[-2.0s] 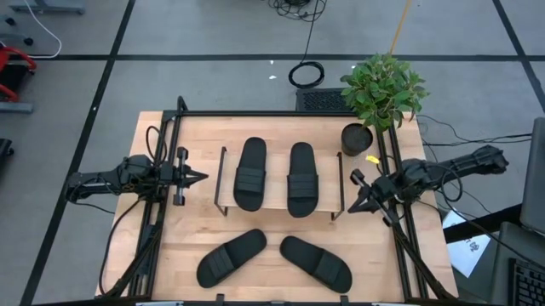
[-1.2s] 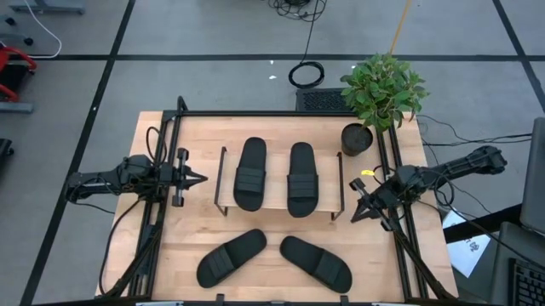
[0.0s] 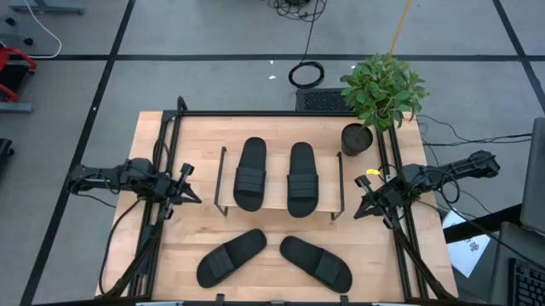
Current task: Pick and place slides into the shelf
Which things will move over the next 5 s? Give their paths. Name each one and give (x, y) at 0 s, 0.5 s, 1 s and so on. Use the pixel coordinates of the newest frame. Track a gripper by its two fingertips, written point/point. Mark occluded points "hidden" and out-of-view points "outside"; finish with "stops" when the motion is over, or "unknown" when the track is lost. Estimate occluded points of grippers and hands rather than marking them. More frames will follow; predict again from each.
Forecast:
black slide sandal: (231, 258) (231, 258) (231, 258) (231, 258) (231, 258) (231, 258) (231, 258) (231, 258) (232, 258) (238, 258) (243, 268)
robot's left gripper: (202, 202)/(201, 203) (207, 217)/(206, 218) (205, 235)/(205, 236) (212, 255)/(211, 256) (210, 271)/(210, 272) (209, 271)/(208, 280) (215, 262)/(210, 278) (215, 257)/(210, 271) (220, 246)/(216, 260) (223, 252)/(222, 253) (227, 257)/(227, 257)

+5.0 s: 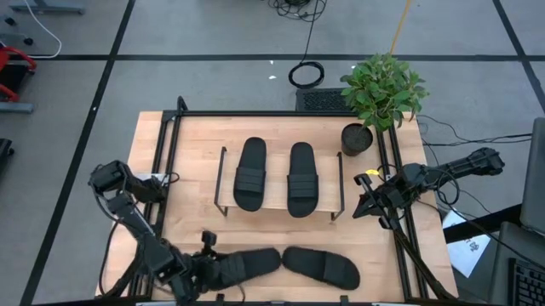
black slide sandal: (243, 268) (245, 252) (252, 239) (250, 229) (251, 218) (254, 216) (257, 215) (257, 212) (257, 211) (257, 207) (257, 203)
robot's left gripper: (227, 257)/(227, 257) (230, 245)/(230, 245) (235, 232)/(235, 232) (236, 224)/(236, 224) (239, 217)/(239, 217) (242, 216)/(244, 218) (240, 216)/(246, 223) (238, 221)/(243, 231) (251, 256)/(251, 257) (256, 251)/(256, 251) (261, 240)/(261, 240)

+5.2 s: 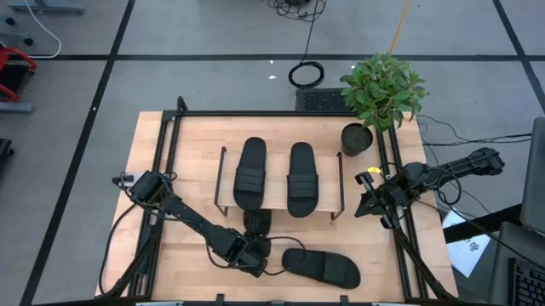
robot's left gripper: (262, 238)/(262, 238) (253, 267)/(253, 267) (235, 229)/(235, 229) (211, 178)/(211, 178) (207, 193)/(207, 193) stops
robot's right gripper: (357, 216)/(357, 216) (356, 216)/(356, 216) (356, 216)/(356, 216) (355, 216)/(355, 216) (355, 216)/(355, 216) (351, 208)/(351, 208) (349, 214)/(345, 202) (346, 238)/(344, 221) (340, 257)/(342, 241) (341, 264)/(343, 251) (346, 271)/(343, 258)

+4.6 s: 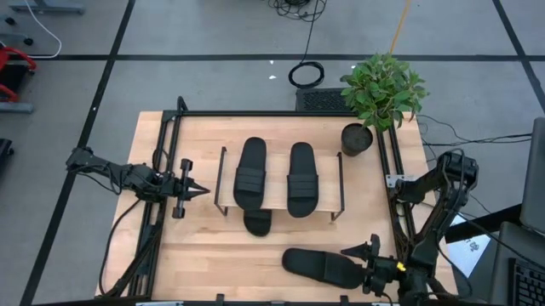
black slide sandal: (322, 268) (322, 268) (322, 268) (318, 267) (313, 266) (308, 267) (304, 270) (305, 265) (308, 259) (311, 262) (310, 265)
robot's right gripper: (339, 265)/(341, 252) (348, 272)/(344, 258) (346, 268)/(342, 256) (334, 263)/(333, 253) (328, 263)/(327, 253) (324, 262)/(323, 262) (321, 261)/(321, 261) (322, 244)/(322, 244) (322, 240)/(322, 240) (330, 267)/(330, 266) (331, 280)/(329, 269)

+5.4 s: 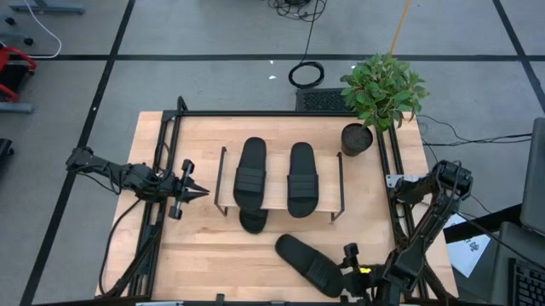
robot's left gripper: (210, 192)/(209, 194) (210, 196)/(209, 198) (211, 224)/(210, 226) (221, 237)/(221, 237) (240, 239)/(240, 239) (234, 232)/(234, 232) (216, 218)/(216, 218) (206, 195)/(206, 195) (209, 190)/(209, 190) (220, 192)/(220, 192) (222, 190)/(222, 190)
robot's right gripper: (336, 283)/(333, 270) (331, 246)/(332, 239) (338, 214)/(339, 213) (355, 219)/(355, 219) (353, 229)/(353, 229) (348, 215)/(348, 215) (361, 194)/(361, 194) (364, 194)/(364, 194) (361, 194)/(361, 194) (356, 199)/(356, 199) (353, 199)/(353, 199)

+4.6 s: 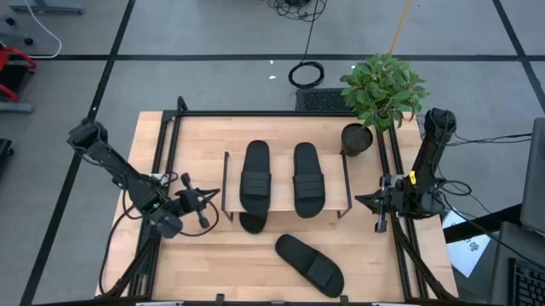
robot's left gripper: (220, 191)/(220, 191) (221, 189)/(221, 189) (209, 180)/(209, 180) (209, 180)/(209, 180) (207, 181)/(207, 182) (208, 184)/(208, 184) (207, 182)/(207, 182) (208, 183)/(208, 183) (210, 203)/(210, 203) (222, 243)/(222, 243) (241, 242)/(241, 242)
robot's right gripper: (355, 198)/(355, 198) (354, 198)/(354, 198) (362, 192)/(362, 192) (342, 179)/(342, 179) (353, 170)/(353, 170) (347, 178)/(347, 178) (349, 173)/(349, 173) (353, 183)/(353, 183) (354, 193)/(354, 193) (351, 195)/(351, 195) (349, 185)/(349, 185)

